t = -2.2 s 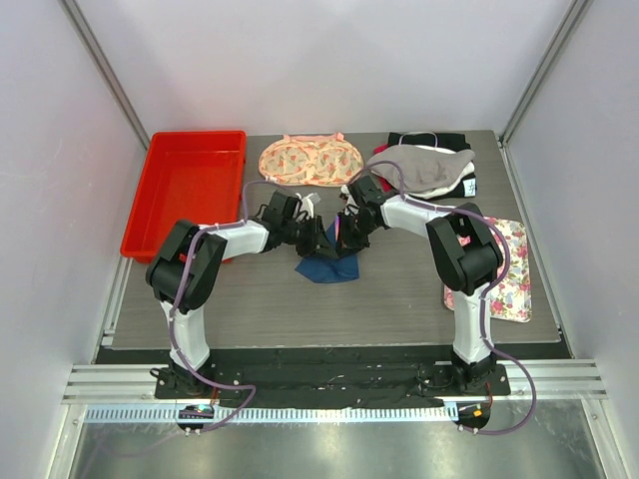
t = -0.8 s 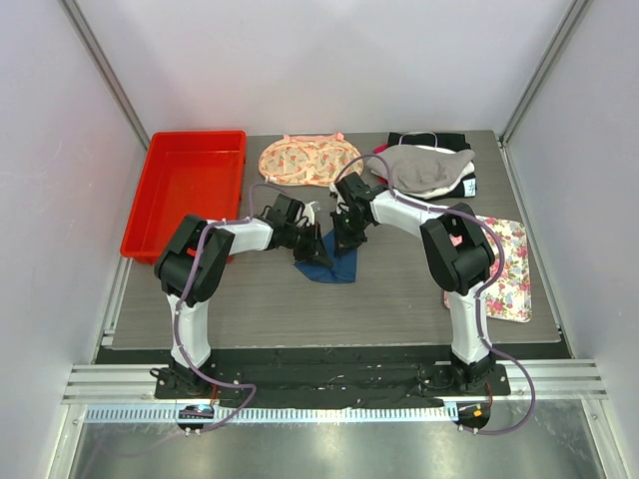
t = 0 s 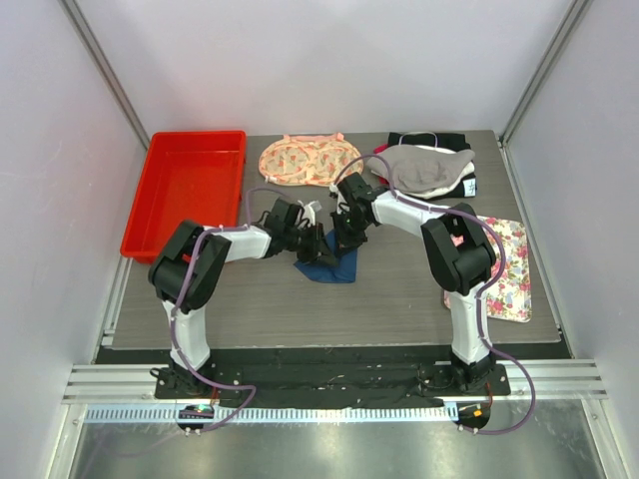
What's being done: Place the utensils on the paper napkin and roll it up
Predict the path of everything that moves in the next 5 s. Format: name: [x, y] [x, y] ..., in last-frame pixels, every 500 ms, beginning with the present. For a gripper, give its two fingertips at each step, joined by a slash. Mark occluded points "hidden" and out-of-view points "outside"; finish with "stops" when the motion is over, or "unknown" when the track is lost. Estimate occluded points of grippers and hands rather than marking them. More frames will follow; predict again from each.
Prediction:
robot's left gripper: [335, 264]/[337, 263] [332, 268]/[333, 267] [333, 268]/[333, 267] [332, 268]/[333, 267] [296, 261]/[312, 253] [299, 256]/[312, 247] [313, 254]/[325, 248] [309, 255]/[318, 252] [301, 264]/[307, 260] [312, 260]/[314, 258] [324, 269]/[326, 269]
robot's right gripper: [338, 257]/[338, 257] [330, 238]/[333, 237] [336, 234]/[338, 234] [338, 252]/[339, 252] [336, 253]/[337, 253] [331, 254]/[331, 254] [329, 254]/[329, 254] stops

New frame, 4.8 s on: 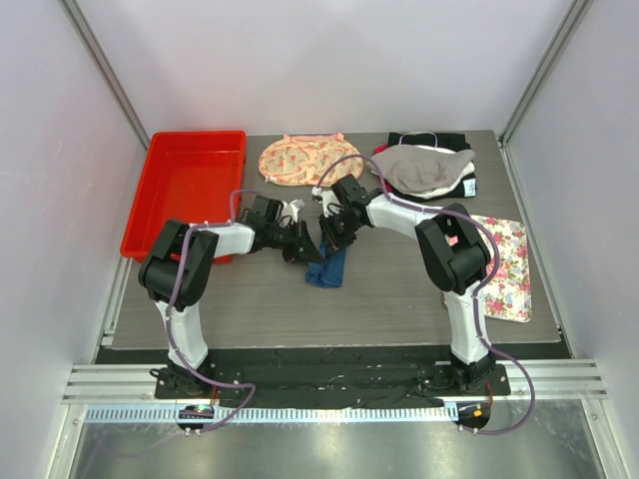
robot's left gripper: [323, 263]/[324, 262] [324, 271]/[325, 271] [324, 271]/[325, 271] [324, 271]/[325, 271] [325, 271]/[326, 271] [331, 268]/[332, 268] [343, 264]/[344, 263] [342, 267]/[343, 266] [334, 272]/[334, 272] stops
robot's right gripper: [325, 257]/[326, 257] [324, 258]/[325, 258] [331, 249]/[332, 249] [337, 270]/[338, 270] [336, 270]/[336, 271] [336, 271]/[336, 271] [336, 271]/[336, 271] [337, 271]/[337, 271] [338, 269]/[339, 269] [343, 243]/[343, 244] [341, 256]/[341, 256]

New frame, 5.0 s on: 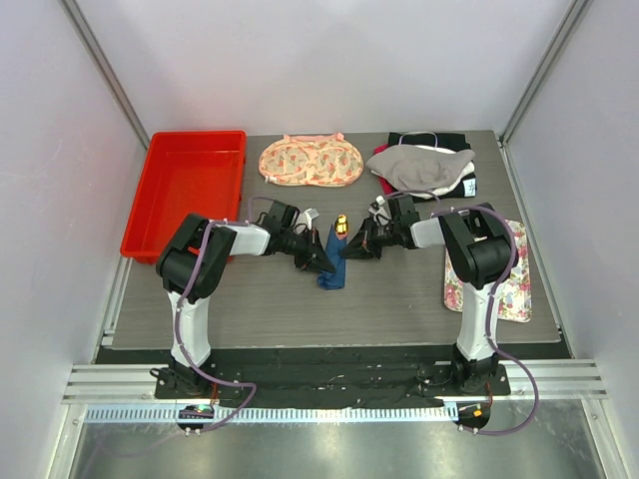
robot's left gripper: [334, 272]/[335, 272] [334, 272]/[334, 271] [334, 272]/[334, 271] [335, 272]/[335, 271] [341, 262]/[342, 262] [352, 262]/[352, 262] [347, 271]/[347, 271] [345, 274]/[345, 273] [344, 274]/[347, 272] [344, 273]/[352, 268] [332, 263]/[341, 255]
robot's right gripper: [341, 256]/[341, 256] [343, 255]/[343, 256] [342, 262]/[342, 263] [339, 265]/[339, 265] [339, 265]/[340, 266] [339, 265]/[340, 266] [340, 265]/[340, 265] [353, 251]/[356, 253] [341, 246]/[351, 253] [345, 255]/[345, 255] [346, 255]/[346, 256]

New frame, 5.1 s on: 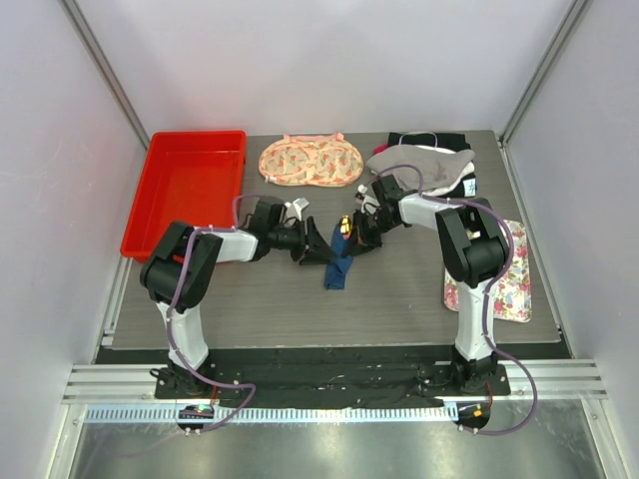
robot's left gripper: [330, 261]/[336, 256] [334, 270]/[336, 269] [343, 275]/[345, 274] [346, 280]/[351, 278] [346, 280]/[352, 277] [344, 278]/[351, 275] [343, 281]/[347, 279] [344, 284]/[346, 283] [344, 284]/[345, 283] [344, 283]/[345, 282] [320, 252]/[340, 246]
robot's right gripper: [346, 255]/[347, 256] [349, 256]/[349, 256] [348, 256]/[349, 256] [342, 251]/[351, 256] [350, 260]/[359, 264] [359, 266]/[359, 266] [358, 266]/[359, 266] [353, 257]/[362, 259] [347, 248]/[358, 250] [347, 252]/[347, 252] [346, 248]/[347, 248]

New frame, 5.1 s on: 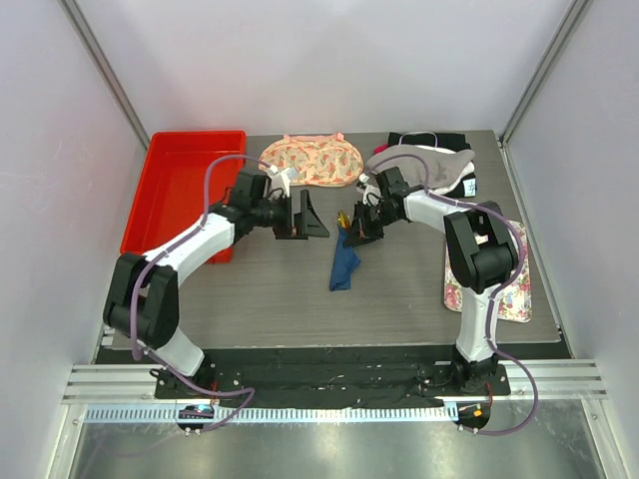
blue paper napkin: [343, 261] [341, 251] [336, 238] [324, 234] [317, 249] [316, 249] [317, 247] [313, 231] [312, 223] [310, 221] [309, 216]
shiny gold spoon: [340, 247] [337, 235] [332, 221] [318, 215] [309, 230] [308, 228] [310, 227] [307, 215] [307, 207] [308, 206] [307, 201]
iridescent purple knife: hidden hidden hidden hidden hidden hidden [302, 224] [297, 212] [296, 205] [297, 204] [296, 199]
robot's left gripper: [308, 236]/[328, 233] [278, 224]/[299, 223] [274, 205]/[292, 211] [292, 212]/[300, 216] [309, 222]/[311, 232] [312, 226]/[313, 232] [312, 226]/[313, 227] [307, 212]/[307, 213] [306, 205]/[306, 205] [308, 204]/[308, 205] [306, 199]/[306, 200]
robot's right gripper: [346, 246]/[346, 246] [342, 234]/[343, 234] [337, 219]/[338, 219] [322, 209]/[322, 209] [311, 222]/[311, 222] [309, 221]/[309, 221] [307, 220]/[310, 216] [327, 227]/[339, 211] [336, 226]/[336, 226] [325, 220]/[325, 220] [327, 218]/[337, 209]

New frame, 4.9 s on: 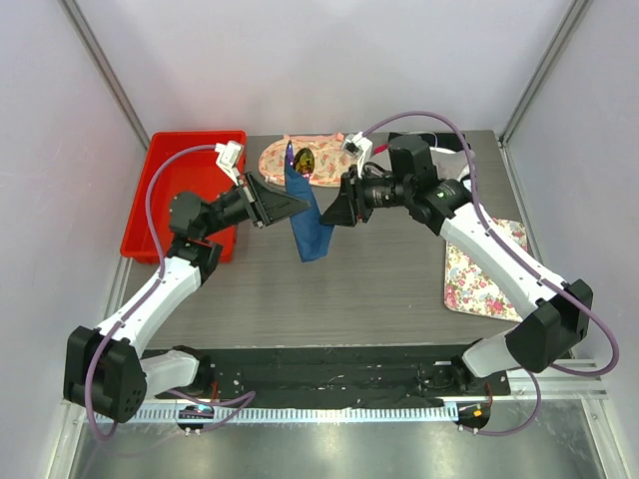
blue paper napkin: [309, 217] [309, 214] [309, 211] [308, 208] [308, 207] [308, 204] [308, 203] [305, 200] [300, 197] stops
shiny gold spoon: [308, 202] [305, 198] [303, 195] [302, 192] [301, 191] [300, 186] stops
iridescent purple knife: [297, 200] [294, 197] [292, 194] [291, 190] [290, 189] [288, 184] stops
robot's left gripper: [308, 201]/[308, 201] [304, 196]/[304, 197] [301, 192]/[301, 193] [300, 190]/[300, 190] [300, 190]/[300, 190] [299, 185]/[299, 185] stops
robot's right gripper: [322, 218]/[327, 213] [336, 220]/[347, 212] [324, 229]/[333, 227] [318, 237]/[320, 237] [321, 239]/[321, 239] [325, 243]/[328, 238] [352, 220]/[362, 206] [322, 211]/[332, 203] [306, 211]/[314, 202] [298, 214]/[304, 206] [288, 221]/[290, 218]

